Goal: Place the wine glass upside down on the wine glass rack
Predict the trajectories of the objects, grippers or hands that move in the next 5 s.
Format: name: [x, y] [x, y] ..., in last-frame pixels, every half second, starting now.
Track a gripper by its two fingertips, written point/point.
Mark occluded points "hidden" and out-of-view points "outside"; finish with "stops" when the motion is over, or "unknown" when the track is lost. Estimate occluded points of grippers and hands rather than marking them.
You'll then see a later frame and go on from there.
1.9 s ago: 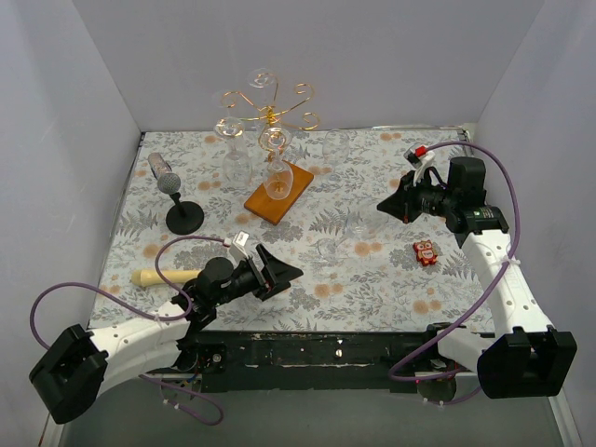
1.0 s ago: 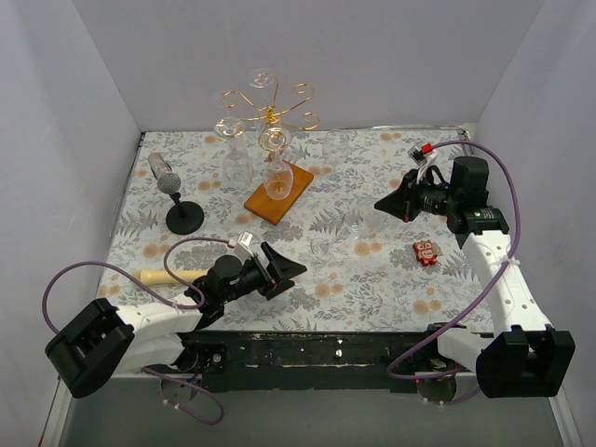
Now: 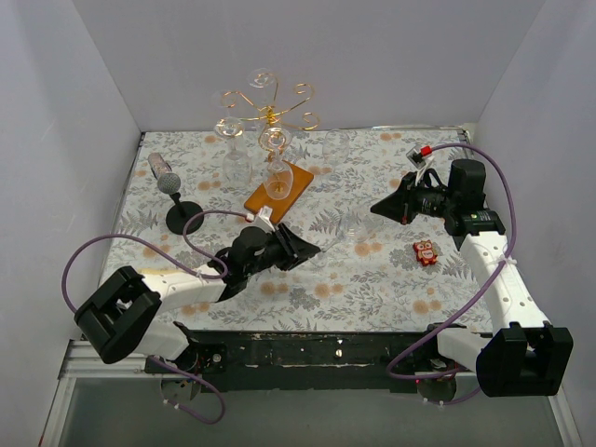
clear wine glass: [346, 230] [338, 235] [329, 240] [313, 250] [308, 251] [303, 255] [305, 243] [319, 204] [333, 164] [341, 139] [337, 118]
robot's left gripper: [314, 252]/[318, 249] [311, 250]/[312, 249] [290, 255]/[292, 254] [269, 260]/[270, 260] [260, 246]/[262, 246] [258, 233]/[260, 234] [260, 218]/[261, 219] [278, 173]/[280, 174] [300, 129]/[301, 131] [328, 106]/[329, 108] [319, 83]/[320, 85]
robot's right gripper: [371, 207]/[371, 207] [370, 209]/[372, 206] [366, 218]/[376, 204] [374, 219]/[386, 203] [384, 215]/[397, 200] [390, 209]/[404, 195] [392, 208]/[407, 194] [395, 209]/[410, 196] [397, 216]/[410, 203] [397, 227]/[407, 215] [399, 230]/[407, 217]

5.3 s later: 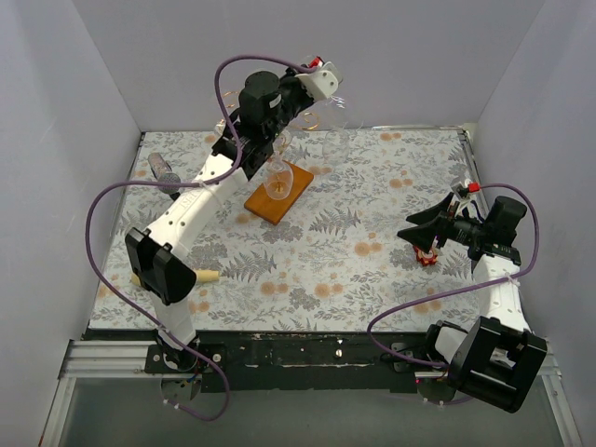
clear wine glass: [335, 106] [338, 94] [323, 88] [317, 90] [318, 97] [316, 107] [314, 113] [315, 116] [316, 116] [316, 111] [317, 106]
robot's left gripper: [305, 73]/[306, 75] [308, 68]/[309, 69] [291, 61]/[293, 62] [286, 68]/[287, 69] [287, 74]/[288, 76] [287, 80]/[288, 81] [288, 85]/[289, 87] [290, 87]/[291, 89] [296, 86]/[297, 88] [298, 83]/[299, 85] [295, 75]/[297, 77]

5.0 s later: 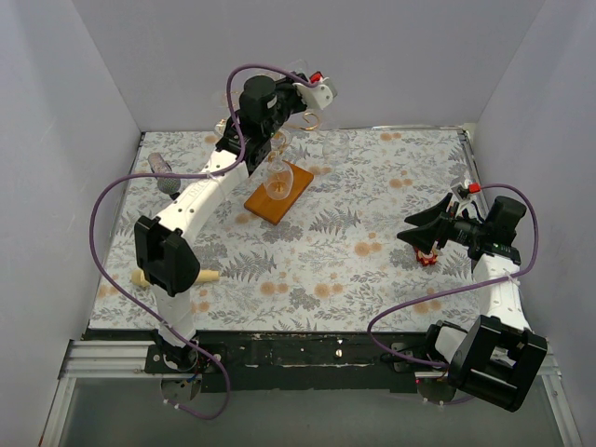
clear wine glass: [317, 106] [317, 107] [317, 109] [313, 113] [309, 115] [305, 117] [302, 117] [299, 119] stops
robot's left gripper: [296, 75]/[297, 77] [299, 76]/[300, 78] [298, 78]/[299, 79] [294, 82]/[295, 84] [295, 84]/[295, 86] [296, 86]/[297, 88] [294, 86]/[296, 89] [293, 85]/[294, 89] [282, 80]/[285, 86] [277, 67]/[281, 74] [261, 53]/[275, 66]

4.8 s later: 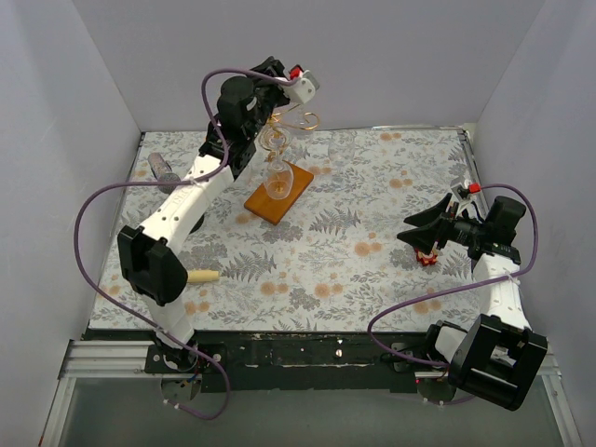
robot's left gripper: [272, 59]/[280, 70] [224, 70]/[261, 90] [191, 143]/[233, 157] [192, 194]/[225, 205] [200, 204]/[228, 212] [204, 203]/[232, 208] [207, 200]/[235, 203] [208, 202]/[237, 203] [206, 203]/[236, 205] [206, 204]/[235, 205] [201, 203]/[231, 204]
robot's right gripper: [398, 233]/[405, 218] [398, 235]/[407, 221] [404, 231]/[417, 217] [410, 228]/[425, 210] [412, 219]/[425, 200] [381, 215]/[388, 192] [366, 210]/[370, 187] [364, 201]/[370, 177] [363, 197]/[369, 173] [355, 190]/[361, 166] [341, 167]/[343, 144]

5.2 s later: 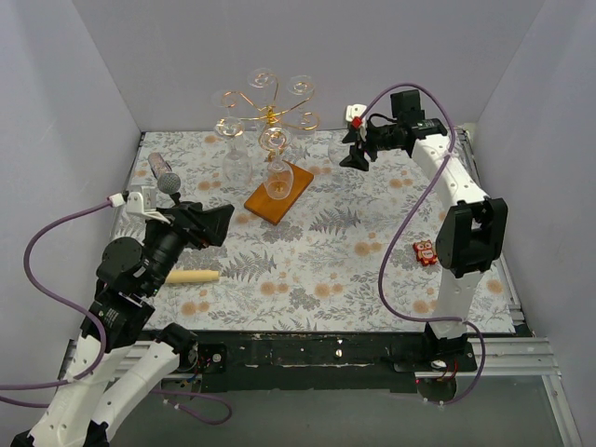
clear wine glass: [340, 153] [343, 154] [345, 155] [349, 160] [354, 177] [359, 207] [363, 225] [363, 230] stops
robot's left gripper: [201, 203]/[231, 203] [203, 203]/[233, 203] [202, 204]/[232, 204] [201, 205]/[231, 205] [208, 207]/[234, 210] [223, 228]/[243, 231] [252, 263]/[265, 260] [264, 281]/[272, 274] [274, 292]/[283, 286] [284, 295]/[294, 289] [291, 299]/[303, 294]
robot's right gripper: [339, 164]/[342, 143] [339, 164]/[342, 145] [341, 156]/[342, 151] [342, 158]/[342, 157] [350, 167]/[350, 167] [358, 200]/[358, 200] [369, 221]/[369, 221] stops

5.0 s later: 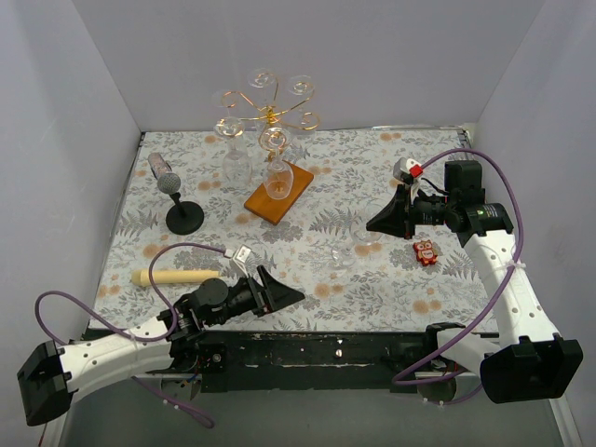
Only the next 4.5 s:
robot's left gripper: [291, 299]/[304, 294] [293, 298]/[307, 294] [295, 298]/[308, 294] [296, 299]/[310, 294] [297, 298]/[312, 293] [300, 297]/[316, 291] [309, 284]/[325, 276] [321, 278]/[332, 270] [322, 264]/[327, 260] [323, 260]/[326, 257]

